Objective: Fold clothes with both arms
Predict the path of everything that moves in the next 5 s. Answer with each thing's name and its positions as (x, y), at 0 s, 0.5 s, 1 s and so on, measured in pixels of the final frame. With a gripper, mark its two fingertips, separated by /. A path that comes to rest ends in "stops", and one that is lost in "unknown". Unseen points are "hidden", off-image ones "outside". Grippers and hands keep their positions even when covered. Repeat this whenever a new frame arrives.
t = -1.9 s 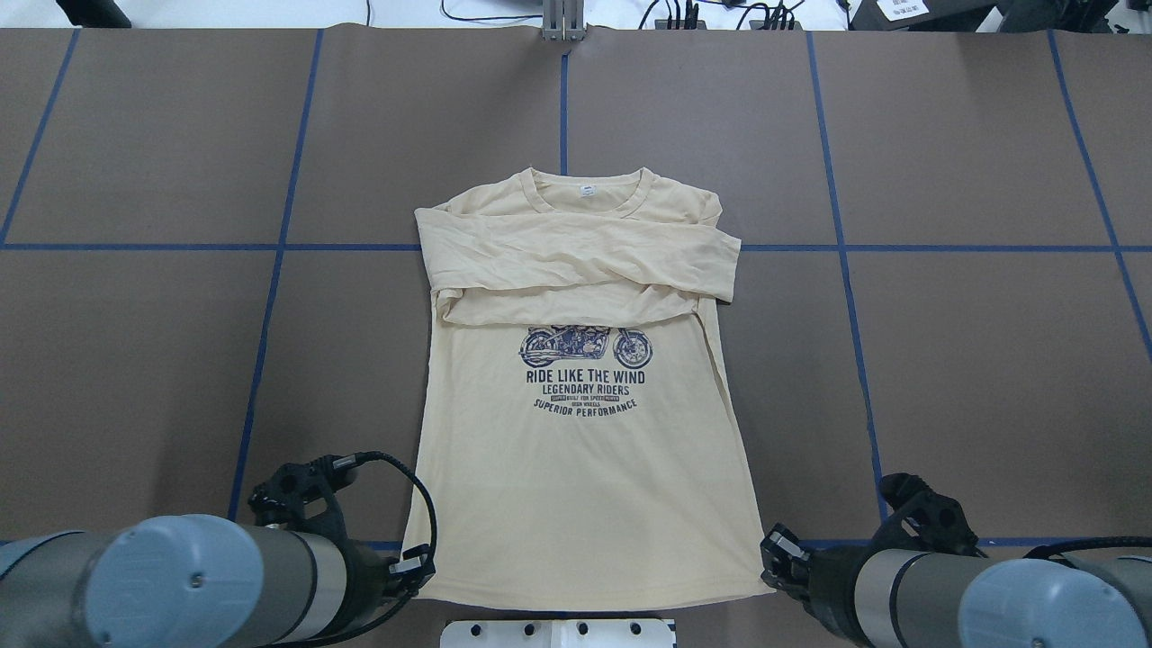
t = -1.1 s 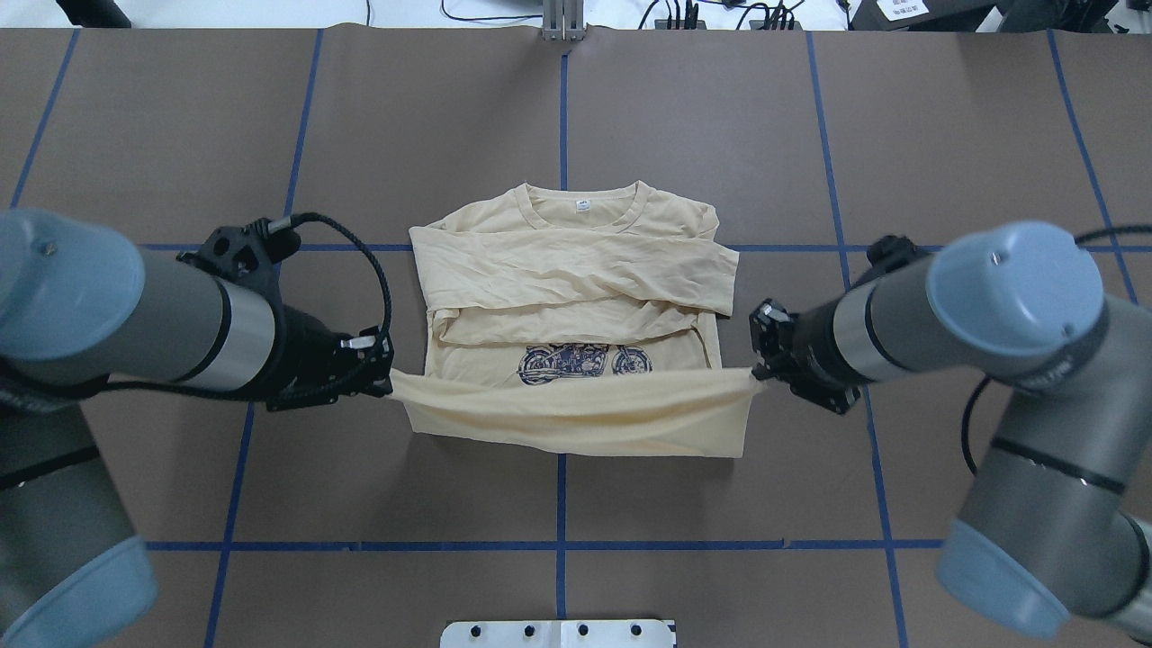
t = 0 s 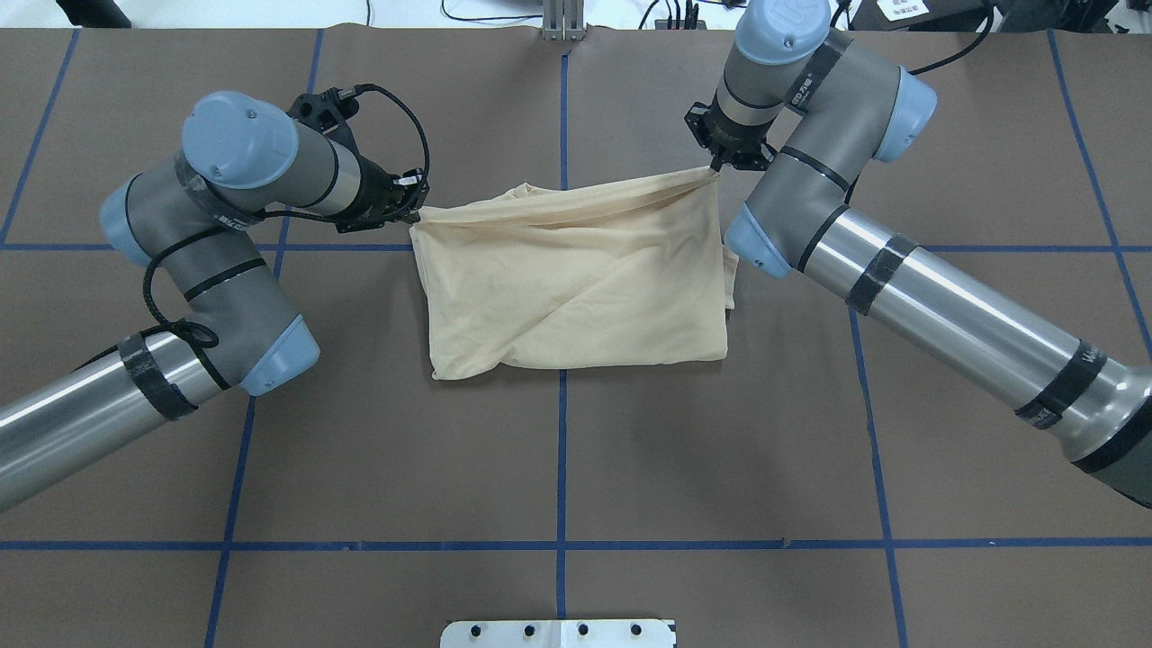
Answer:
robot's left gripper: (415, 215)/(416, 215) (415, 200)/(417, 199) (397, 204)/(401, 203) (380, 205)/(413, 192) (367, 204)/(401, 191) (350, 213)/(385, 200) stops
robot's right gripper: (717, 166)/(717, 166) (705, 172)/(705, 172) (701, 172)/(701, 172) (680, 157)/(710, 175) (683, 194)/(730, 238) (710, 266)/(749, 319) (692, 322)/(731, 373) (691, 336)/(724, 378) (699, 332)/(725, 366) (703, 337)/(721, 360) (709, 346)/(710, 347)

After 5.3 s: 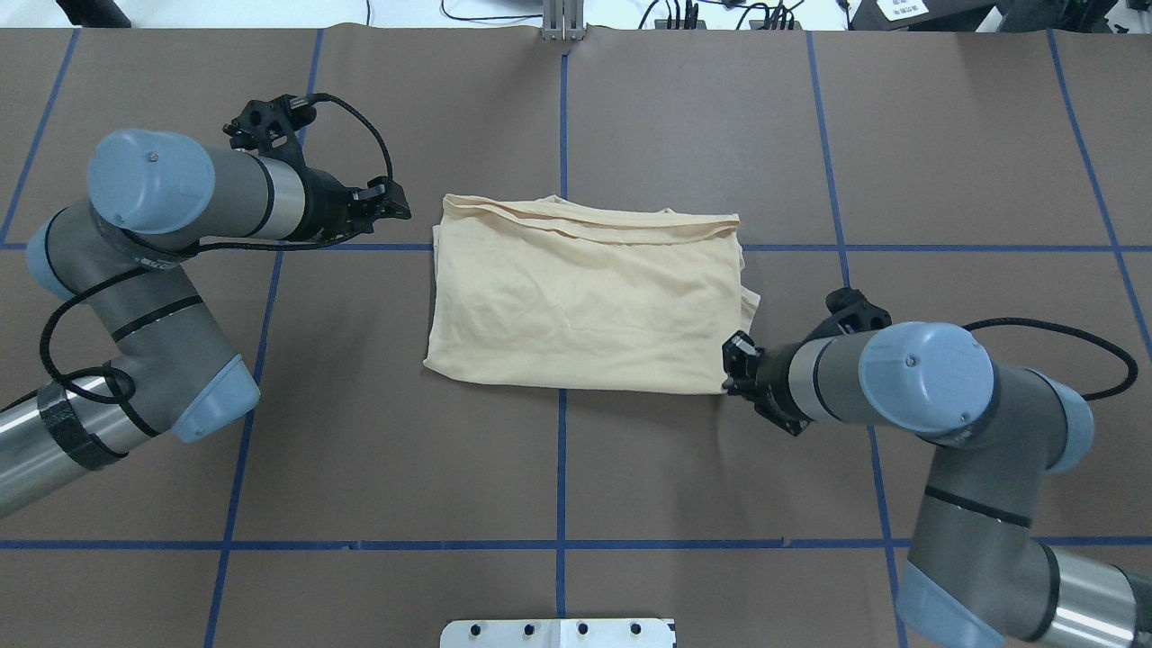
cream long-sleeve shirt: (587, 297) (612, 360) (638, 422) (643, 434) (643, 434) (643, 434) (643, 434) (631, 427) (564, 388) (515, 358) (515, 358)
robot's left gripper: (373, 225)/(408, 212) (410, 276)/(452, 256) (414, 390)/(477, 361) (434, 430)/(491, 407) (453, 413)/(504, 393) (455, 412)/(498, 396) (458, 412)/(493, 398) (474, 395)/(475, 395) (434, 315)/(435, 315) (390, 216)/(407, 212) (389, 203)/(438, 191)
robot's right gripper: (727, 385)/(729, 387) (717, 574)/(719, 576) (705, 597)/(749, 631) (686, 398)/(738, 455) (677, 350)/(724, 405) (673, 343)/(720, 397) (674, 343)/(720, 397) (677, 344)/(723, 398) (679, 342)/(725, 395) (658, 367)/(705, 419) (611, 432)/(656, 487)

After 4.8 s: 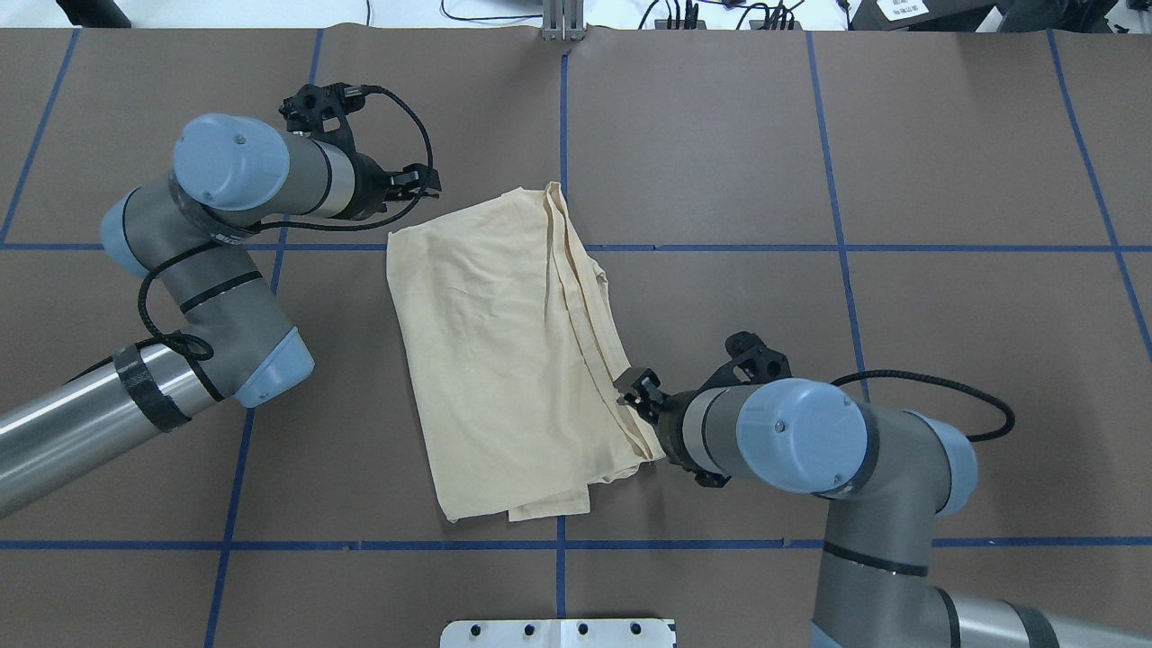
cream long-sleeve shirt: (515, 358) (515, 358) (515, 358) (515, 358) (515, 358) (515, 358) (515, 358) (518, 377) (521, 393) stops
robot's left gripper: (393, 203)/(429, 194) (378, 208)/(428, 195) (374, 212)/(424, 200) (371, 216)/(421, 204) (370, 216)/(421, 203) (339, 231)/(391, 218) (328, 240)/(381, 227) (353, 269)/(403, 249) (377, 402)/(424, 368) (422, 560)/(462, 514) (431, 603)/(470, 557)
robot's right gripper: (627, 398)/(675, 450) (606, 453)/(644, 513) (603, 438)/(634, 500) (602, 430)/(628, 486) (599, 432)/(622, 481) (591, 441)/(603, 468) (603, 453)/(604, 455) (601, 483)/(603, 485) (598, 516)/(599, 518) stops

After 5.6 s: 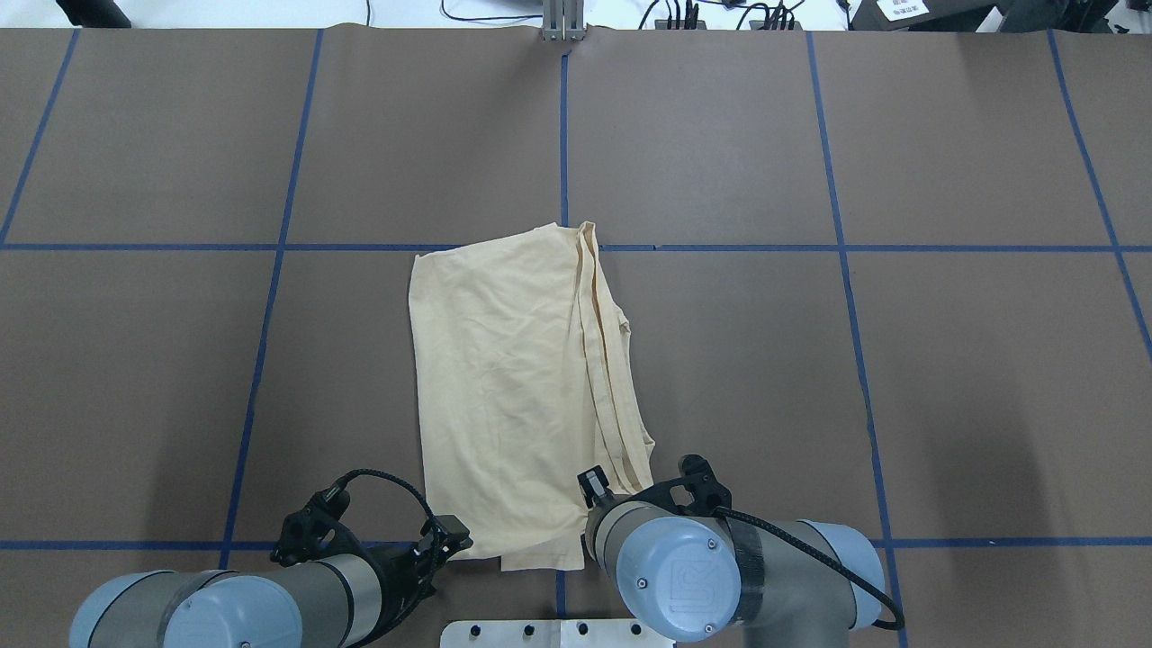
cream long-sleeve shirt: (522, 396) (522, 396) (522, 396) (523, 390) (521, 346) (524, 327) (511, 304) (511, 294) stops
robot's left gripper: (431, 582)/(467, 538) (438, 579)/(466, 543) (456, 564)/(459, 561) (462, 556)/(462, 555) (430, 431)/(431, 430) (426, 321)/(427, 320) (401, 255)/(401, 255) (393, 243)/(393, 243) (358, 238)/(395, 206) (336, 230)/(389, 195) (227, 226)/(287, 221)
robot's right gripper: (598, 513)/(600, 515) (599, 512)/(600, 514) (599, 511)/(601, 513) (601, 501)/(602, 504) (595, 392)/(596, 395) (574, 298)/(575, 300) (554, 226)/(555, 229) (546, 206)/(549, 212) (540, 155)/(571, 204) (594, 139)/(635, 186) (739, 140)/(792, 175)

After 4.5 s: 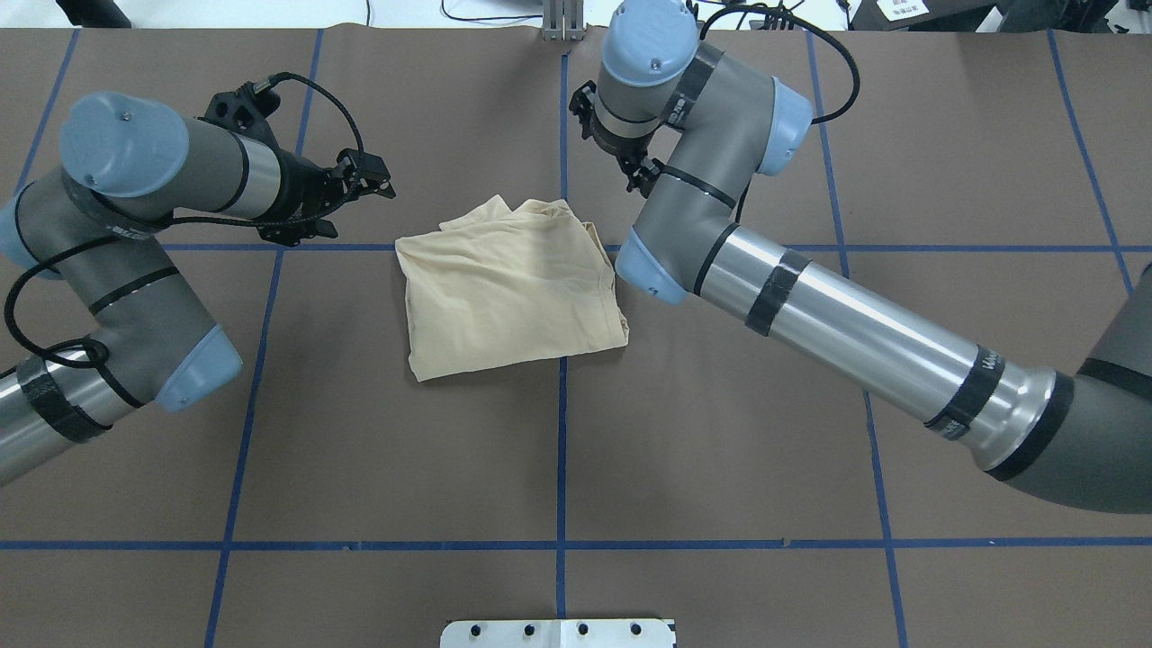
robot's left gripper: (336, 230)/(389, 195) (224, 226)/(284, 221) (22, 189)/(81, 218) outside outside outside outside outside outside outside outside
robot's right gripper: (595, 139)/(636, 186) (741, 140)/(795, 174) (947, 145)/(1008, 162) (1112, 176)/outside outside outside outside outside outside outside outside

